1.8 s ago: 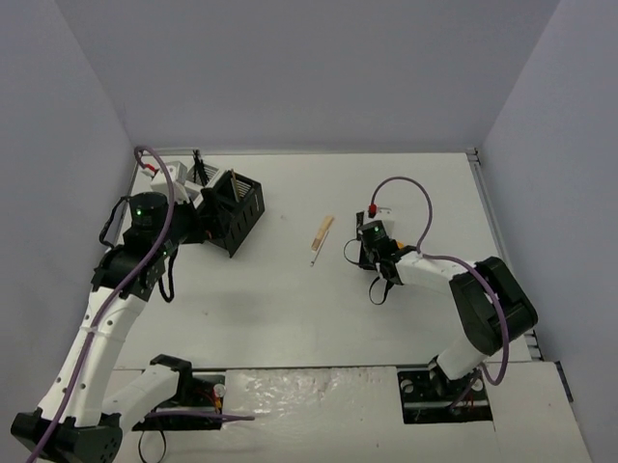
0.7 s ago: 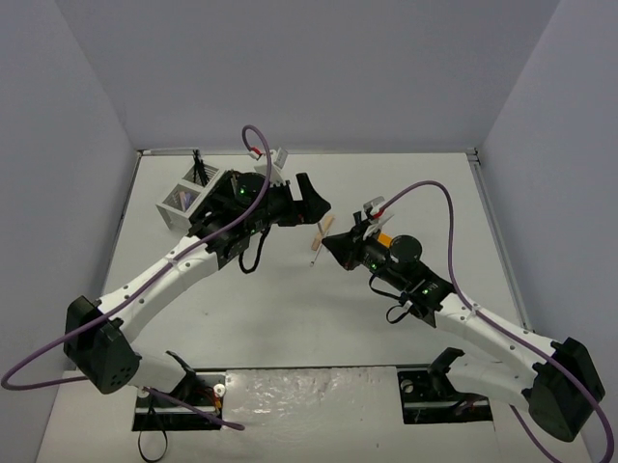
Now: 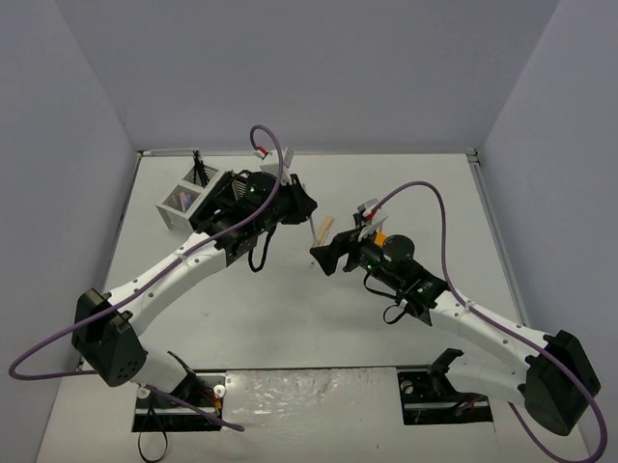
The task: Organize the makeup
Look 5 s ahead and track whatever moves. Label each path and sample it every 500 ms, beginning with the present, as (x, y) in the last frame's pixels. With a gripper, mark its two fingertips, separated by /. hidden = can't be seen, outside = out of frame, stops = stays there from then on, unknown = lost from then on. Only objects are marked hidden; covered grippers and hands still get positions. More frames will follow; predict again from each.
white makeup pencil: (310, 215) (247, 190) (235, 187) (236, 188) (236, 188) (236, 188) hidden hidden hidden hidden (236, 188)
thin white makeup brush: (320, 248) (320, 248) (320, 248) (320, 248) hidden hidden hidden (322, 222) (313, 218) (301, 210) (258, 190)
robot's left gripper: (313, 202)/(316, 202) (235, 145)/(238, 145) (220, 162)/(237, 161) (190, 150)/(229, 146) (164, 188)/(206, 183) (171, 196)/(213, 192) (198, 199)/(235, 195) (267, 206)/(299, 204) (300, 205)/(311, 204) (312, 204)/(315, 204) (238, 149)/(241, 148)
robot's right gripper: (312, 248)/(336, 234) (327, 245)/(358, 234) (333, 248)/(364, 238) (323, 251)/(355, 245) (304, 259)/(330, 255) (329, 255)/(337, 254) (354, 261)/(357, 261) (324, 236)/(326, 235) (313, 233)/(315, 231) (305, 239)/(326, 227) (328, 235)/(362, 224)

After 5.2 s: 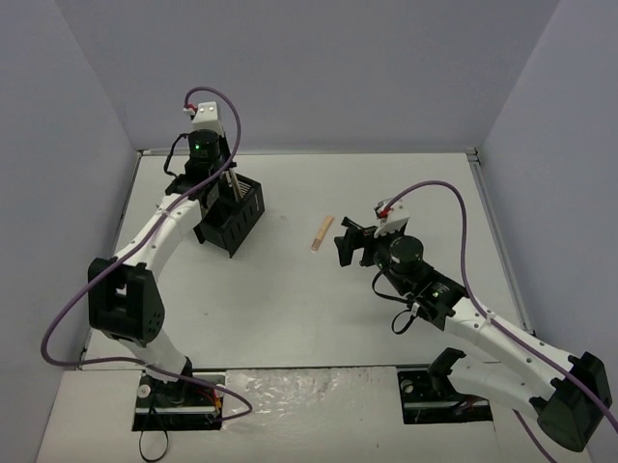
rose-gold makeup pencil: hidden (380, 231) (380, 231) (380, 231) (379, 231) (368, 225) (318, 212) (301, 220) (287, 211) (272, 190) (239, 179)
robot's left gripper: (221, 148)/(225, 148) (212, 159)/(238, 156) (177, 146)/(218, 139) (175, 221)/(215, 218) (180, 224)/(218, 221) (185, 224)/(223, 221) (227, 205)/(258, 199) (273, 204)/(299, 200) (295, 202)/(297, 202) (280, 182)/(283, 182) (227, 152)/(230, 152)
robot's right gripper: (336, 238)/(370, 228) (360, 234)/(395, 230) (385, 225)/(404, 228) (380, 226)/(392, 228) (380, 229)/(385, 230) (376, 222)/(379, 222) (319, 206)/(321, 205) (293, 220)/(295, 218) (294, 220)/(296, 218) (293, 228)/(322, 207) (330, 233)/(364, 219)

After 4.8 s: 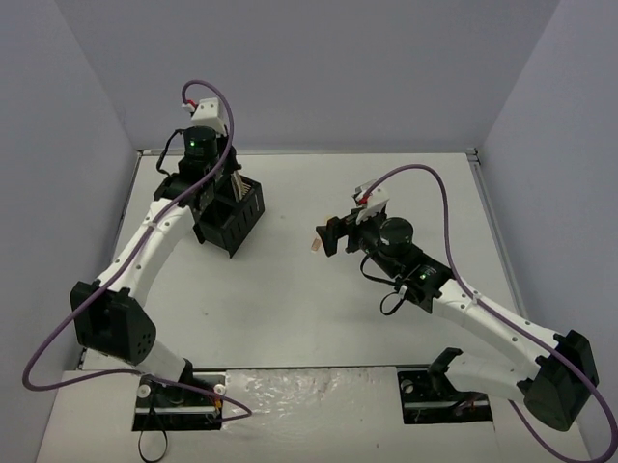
rose-gold makeup pencil: (235, 175) (247, 186) stops
slim beige tube: (323, 232) (323, 232) (323, 232) (323, 232) (310, 232) (293, 232) (277, 232) (277, 230) (278, 229) (258, 228) (227, 218)
robot's left gripper: (231, 151)/(234, 151) (221, 162)/(239, 161) (196, 155)/(233, 151) (178, 196)/(218, 191) (199, 209)/(235, 205) (230, 211)/(260, 204) (259, 215)/(286, 210) (273, 211)/(280, 209) (276, 210)/(279, 209) (244, 201)/(249, 201) (197, 174)/(201, 173)
robot's right gripper: (317, 226)/(351, 210) (354, 228)/(391, 223) (349, 237)/(382, 238) (308, 239)/(339, 239) (318, 243)/(323, 243) (302, 253)/(307, 251) (280, 244)/(284, 240) (280, 244)/(284, 240) (275, 248)/(290, 236) (287, 245)/(317, 225) (319, 246)/(352, 230)

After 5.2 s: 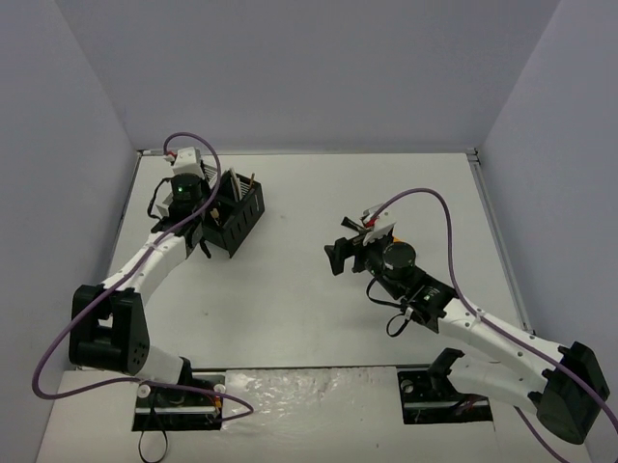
slim black tube: (357, 228) (357, 228) (357, 228) (357, 228) (354, 227) (330, 226) (287, 235) (274, 237) (273, 235) (272, 232) (247, 214)
robot's left gripper: (202, 190)/(206, 189) (197, 198)/(202, 197) (182, 205)/(210, 194) (161, 178)/(199, 165) (191, 220)/(227, 214) (208, 222)/(240, 216) (233, 224)/(263, 219) (252, 218)/(278, 217) (267, 214)/(278, 215) (275, 212)/(277, 212) (236, 184)/(239, 184)
robot's right gripper: (325, 246)/(359, 231) (333, 246)/(366, 233) (337, 247)/(371, 236) (351, 227)/(382, 221) (348, 238)/(371, 231) (334, 245)/(337, 243) (297, 263)/(300, 260) (281, 250)/(283, 247) (282, 250)/(284, 246) (280, 250)/(293, 235) (310, 237)/(338, 221)

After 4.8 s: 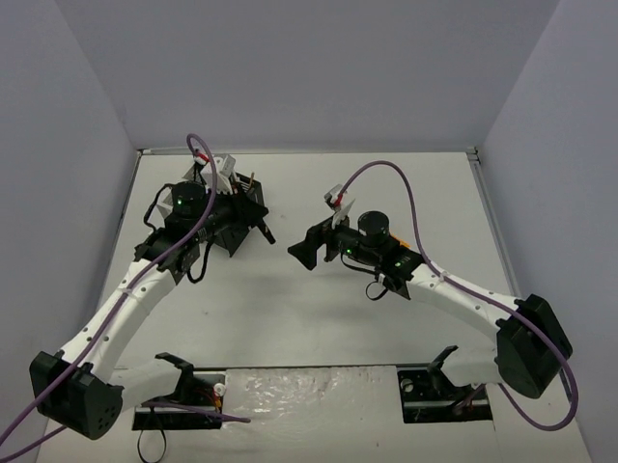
slim black tube: (263, 227) (215, 188) (214, 200) (218, 209) hidden hidden hidden hidden hidden hidden hidden
orange tube with white cap: (397, 246) hidden hidden hidden (397, 246) (397, 246) hidden hidden (327, 221) (309, 220) (296, 219)
robot's left gripper: (262, 208)/(265, 208) (208, 174)/(212, 174) (210, 183)/(213, 183) (205, 190)/(216, 189) (181, 172)/(217, 167) (171, 182)/(211, 179) (182, 193)/(220, 190) (187, 195)/(224, 192) (213, 204)/(244, 198) (261, 213)/(287, 210) (280, 208)/(301, 205)
robot's right gripper: (289, 248)/(312, 228) (329, 229)/(361, 216) (346, 233)/(380, 225) (357, 233)/(392, 228) (388, 235)/(421, 240) (381, 247)/(413, 250) (379, 251)/(404, 252) (386, 253)/(397, 254) (356, 252)/(367, 250) (300, 235)/(309, 228) (292, 236)/(300, 227)

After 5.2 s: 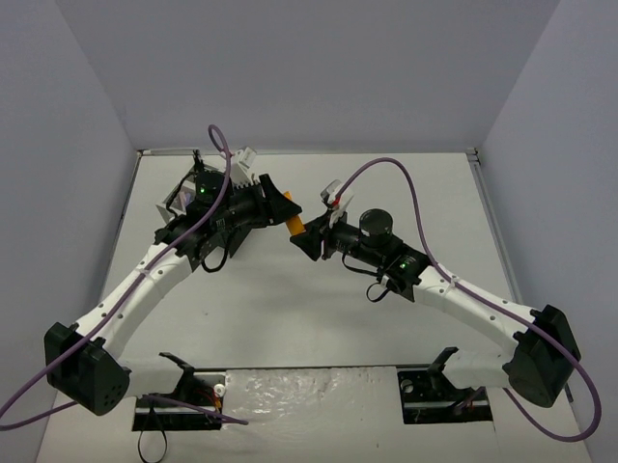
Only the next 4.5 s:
orange tube with white cap: (295, 219) (263, 205) (228, 191) (216, 202) (218, 216) stops
robot's left gripper: (287, 209)/(299, 208) (289, 208)/(292, 208) (226, 177)/(230, 177) (213, 191)/(217, 191) (208, 195)/(226, 195) (162, 178)/(202, 173) (103, 231)/(153, 221) (122, 263)/(169, 256) (135, 268)/(179, 261) (137, 266)/(181, 259)
robot's right gripper: (291, 237)/(299, 228) (285, 242)/(307, 220) (323, 232)/(355, 215) (339, 238)/(371, 223) (339, 238)/(372, 224) (356, 231)/(393, 219) (416, 211)/(462, 212) (429, 214)/(476, 217) stops

